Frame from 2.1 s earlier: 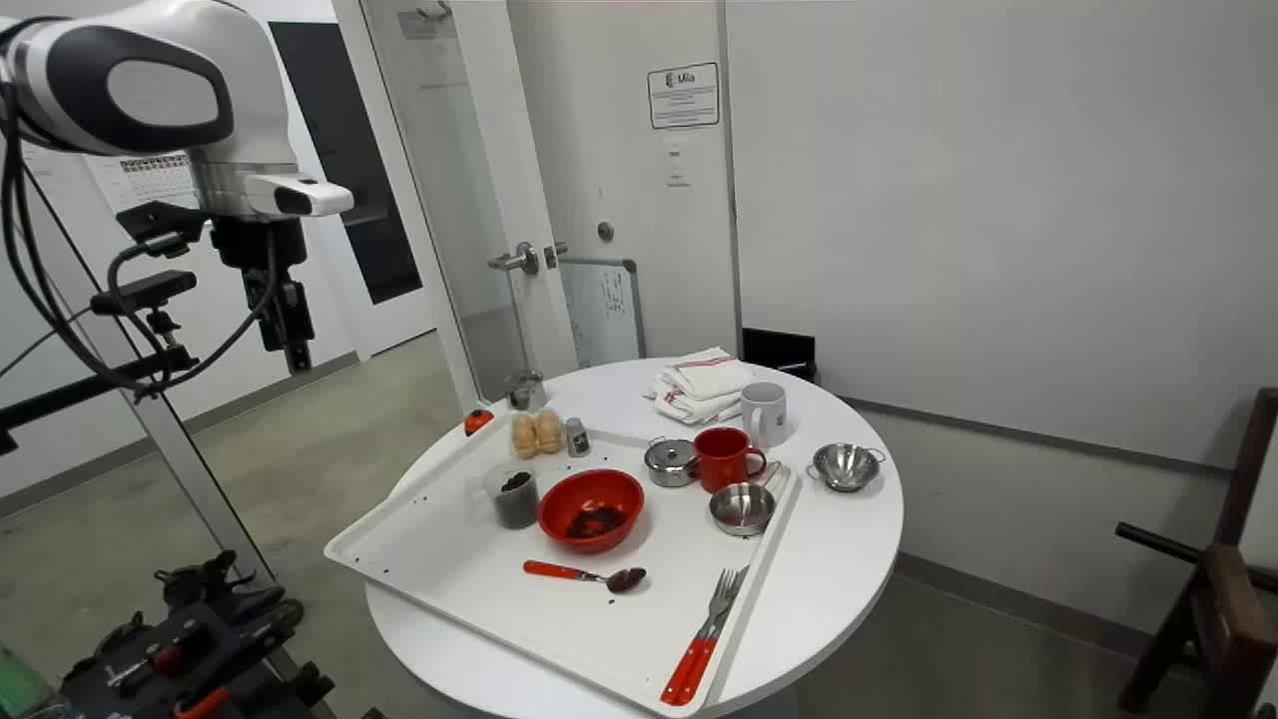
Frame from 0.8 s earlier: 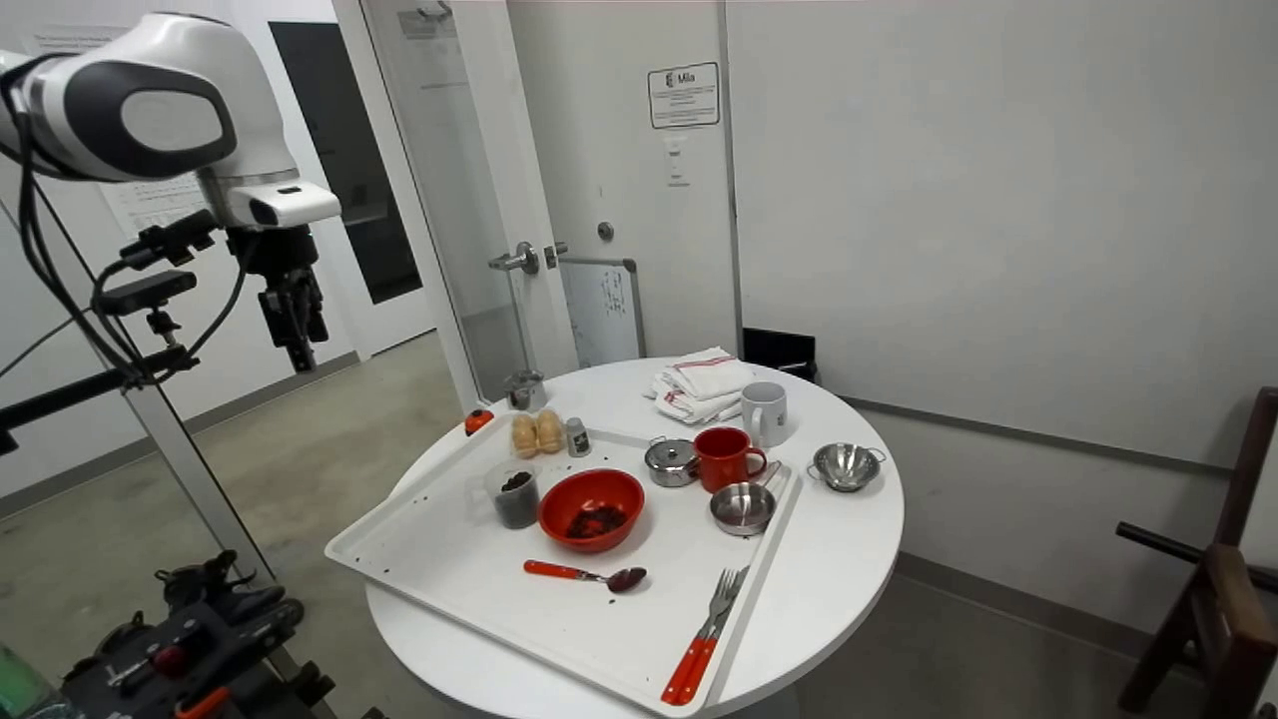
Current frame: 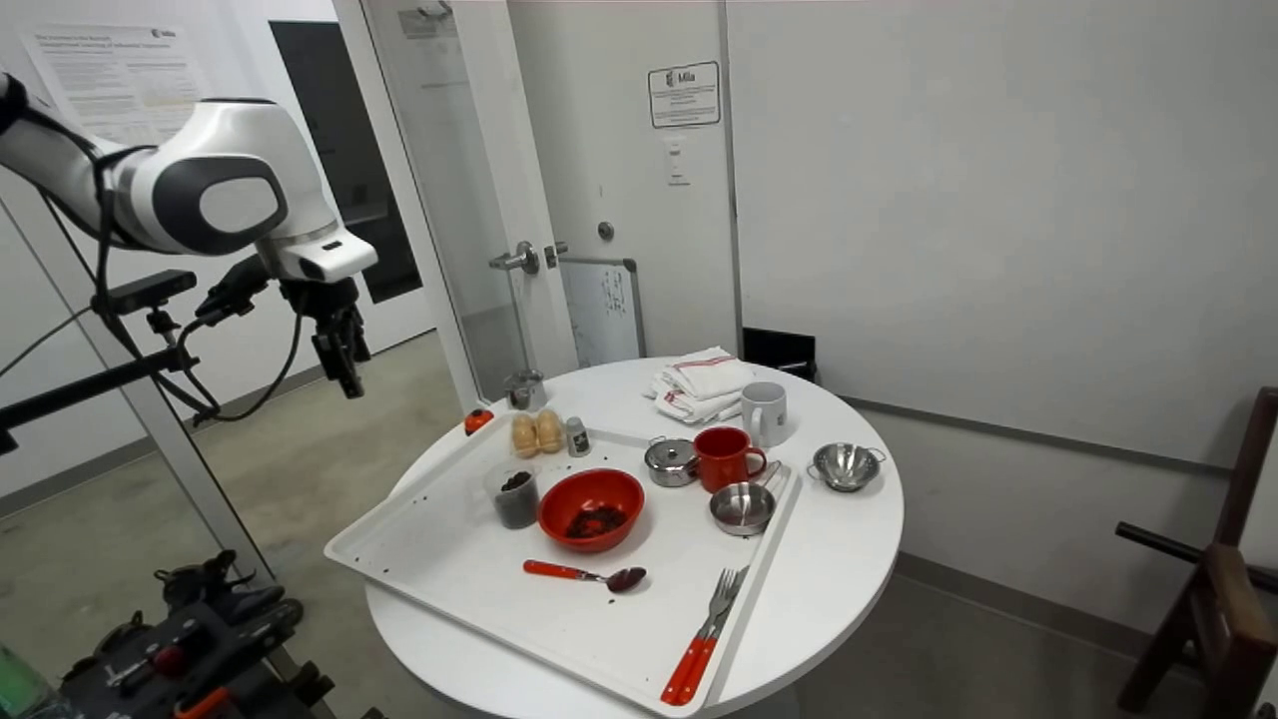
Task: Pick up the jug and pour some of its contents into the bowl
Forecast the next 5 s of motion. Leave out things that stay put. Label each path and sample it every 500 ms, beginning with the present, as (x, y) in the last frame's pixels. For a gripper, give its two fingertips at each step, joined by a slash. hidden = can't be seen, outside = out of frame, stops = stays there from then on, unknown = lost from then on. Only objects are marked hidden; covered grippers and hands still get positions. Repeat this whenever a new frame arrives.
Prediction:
gripper: (359, 393)/(365, 360) (364, 397)/(371, 364) (394, 416)/(406, 388) (419, 448)/(433, 424) (441, 466)/(454, 442) (451, 482)/(466, 457) (451, 496)/(465, 471) (458, 499)/(467, 483) (461, 494)/(465, 488) (460, 496)/(466, 484) (460, 497)/(472, 473)

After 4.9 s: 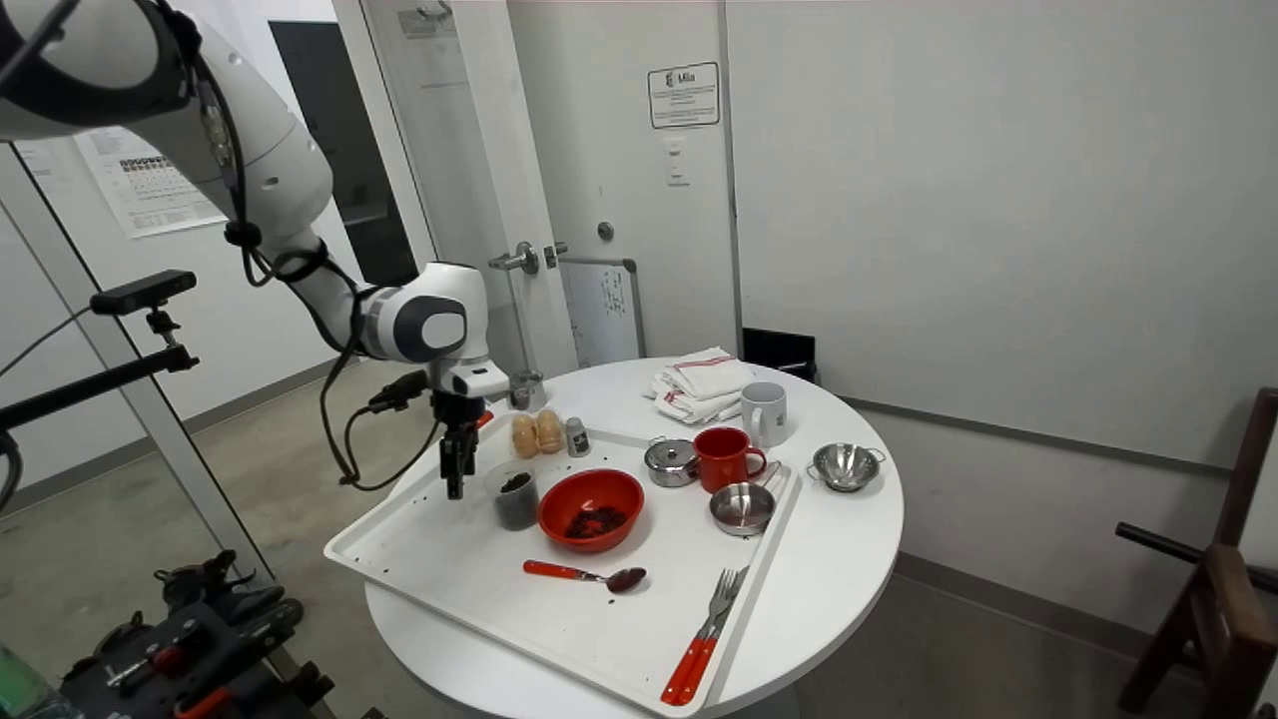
clear plastic jug with dark beans: (511, 495) (511, 495) (511, 497) (501, 484) (491, 466) (480, 445) (481, 426) (490, 423) (500, 422) (500, 421) (488, 420)
gripper: (459, 497)/(469, 476) (465, 499)/(477, 478) (469, 497)/(473, 489) (460, 487)/(463, 479) (450, 460)/(455, 453) (438, 433)/(444, 428) (442, 401)/(448, 398) (448, 401)/(453, 399) (455, 400)/(461, 397) (476, 393)/(484, 389) (468, 389)/(476, 387)

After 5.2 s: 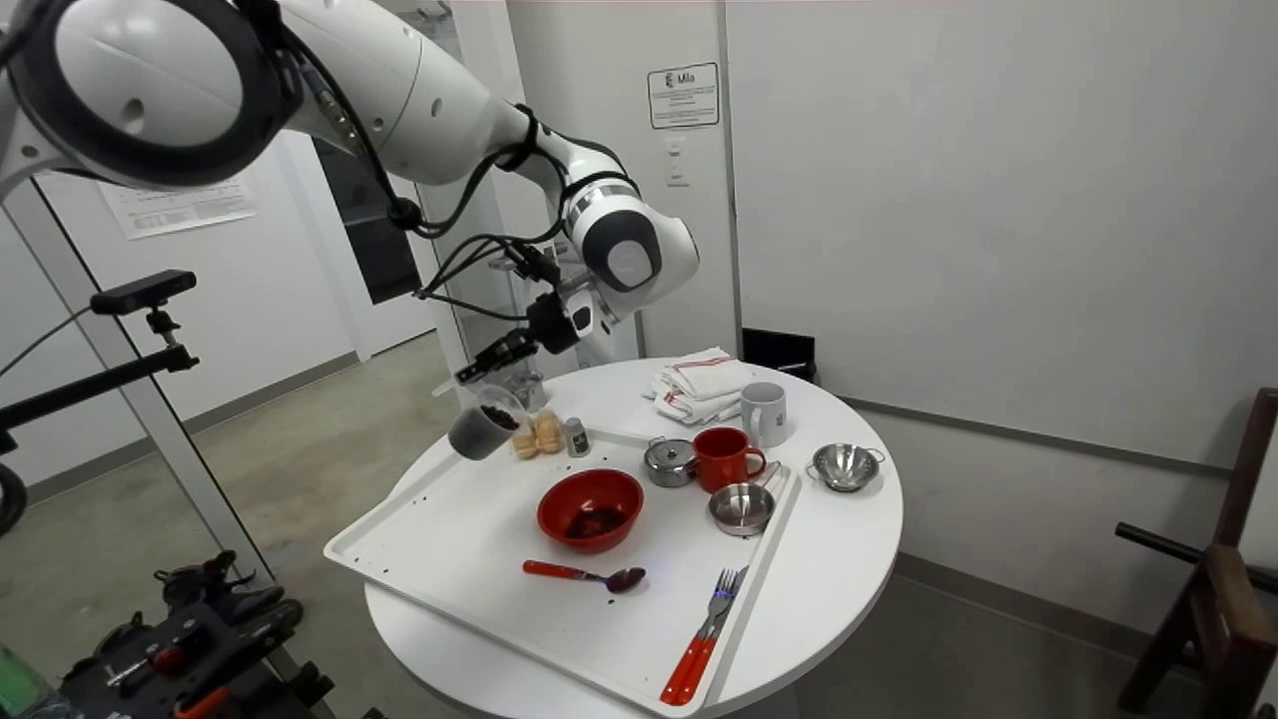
clear plastic jug with dark beans: (483, 419) (459, 411) (454, 403) (458, 397) (462, 385) (465, 372) (471, 373) (489, 386) (510, 403) (535, 410) (530, 408)
gripper: (459, 385)/(467, 383) (443, 372)/(449, 371) (442, 362)/(446, 361) (448, 356)/(452, 355) (459, 345)/(463, 344) (461, 331)/(465, 330) (462, 325)/(466, 324) (475, 349)/(480, 349) (490, 367)/(495, 368) (511, 384)/(518, 384) (484, 380)/(491, 379)

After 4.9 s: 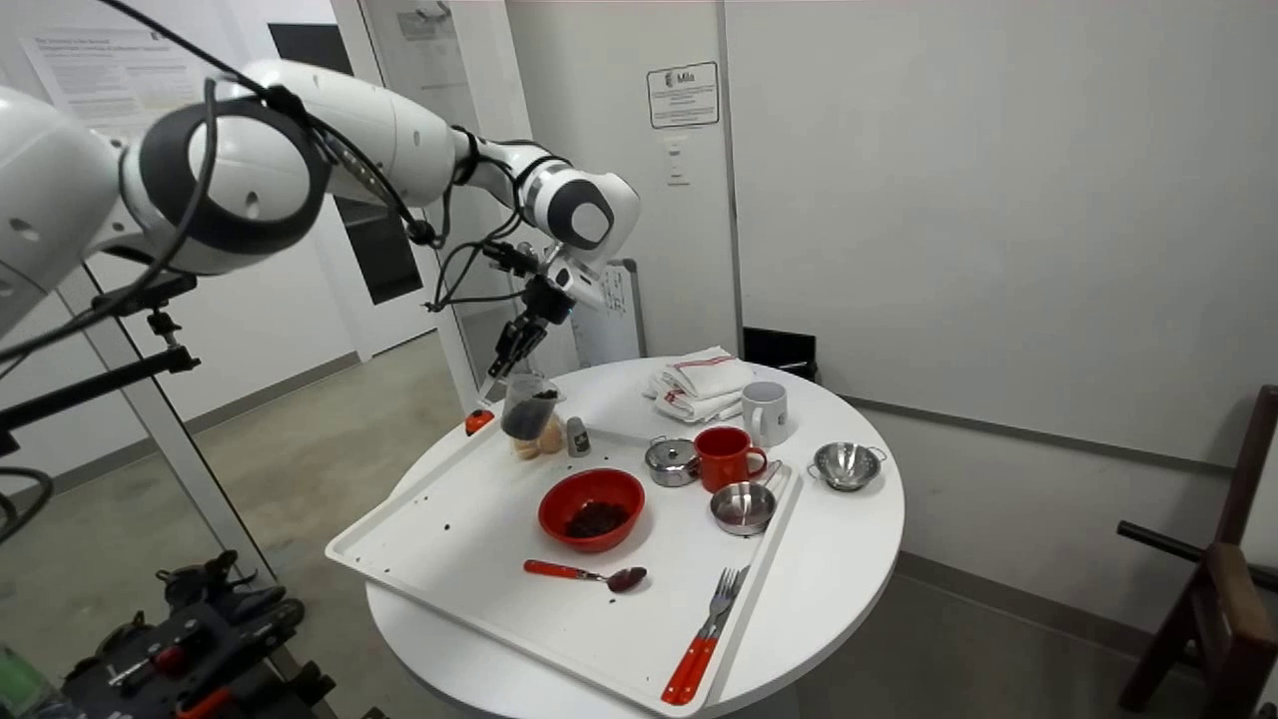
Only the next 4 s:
clear plastic jug with dark beans: (527, 405) (537, 415) (523, 445) (514, 462) (506, 477) (502, 489) (498, 499) stops
gripper: (493, 381)/(499, 380) (497, 394)/(504, 390) (488, 436)/(496, 431) (461, 457)/(470, 451) (464, 465)/(473, 459) (461, 473)/(470, 467) (459, 484)/(468, 478) (449, 485)/(476, 470) (441, 477)/(473, 461)

